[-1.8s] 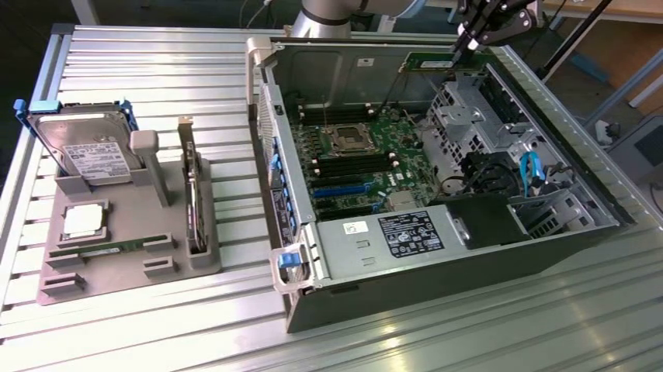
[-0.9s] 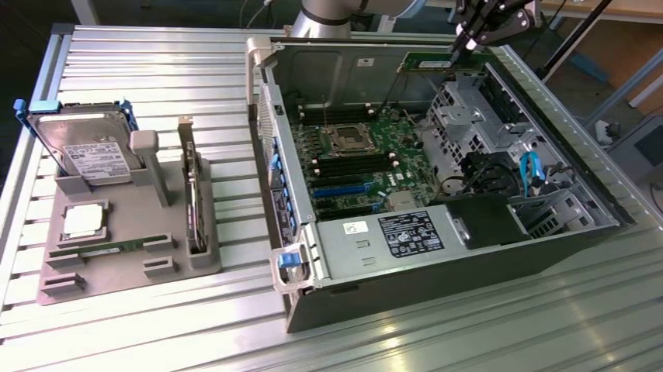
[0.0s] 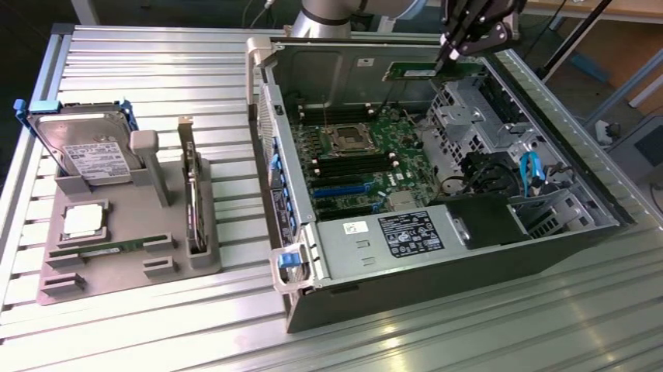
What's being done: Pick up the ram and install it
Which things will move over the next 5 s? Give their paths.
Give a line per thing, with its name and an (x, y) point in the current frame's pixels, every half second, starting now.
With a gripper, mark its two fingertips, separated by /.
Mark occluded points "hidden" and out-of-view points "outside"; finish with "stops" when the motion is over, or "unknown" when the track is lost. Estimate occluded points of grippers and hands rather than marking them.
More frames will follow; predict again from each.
green RAM stick: (432, 71) (420, 83) (408, 94) (396, 106) (382, 122) (373, 131) (370, 137) (367, 144) (364, 151) (364, 155) (364, 157)
black robot gripper: (437, 72)/(435, 68) (425, 84)/(423, 80) (414, 95)/(411, 91) (401, 107)/(399, 103) (386, 123)/(384, 119) (378, 133)/(376, 128) (375, 139)/(373, 135) (371, 146)/(369, 142) (368, 152)/(366, 148) (367, 156)/(366, 151) (367, 157)/(366, 153)

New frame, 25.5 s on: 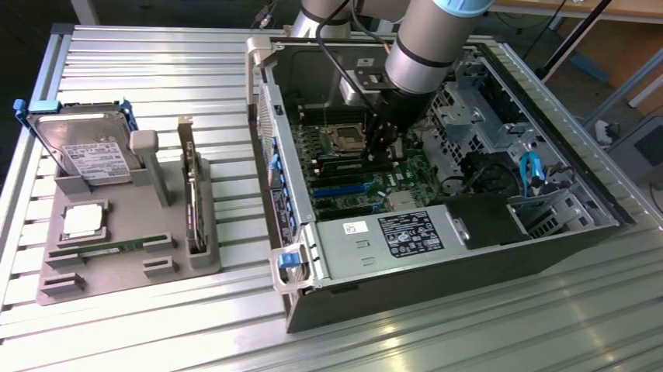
black robot gripper: (365, 164)/(364, 160) (371, 169)/(360, 154) (376, 170)/(359, 148) (377, 166)/(361, 144) (379, 161)/(363, 140) (381, 157)/(364, 136) (382, 153)/(366, 133) (379, 150)/(369, 136) (377, 146)/(372, 138) (379, 144)/(376, 139) (382, 144)/(380, 139)

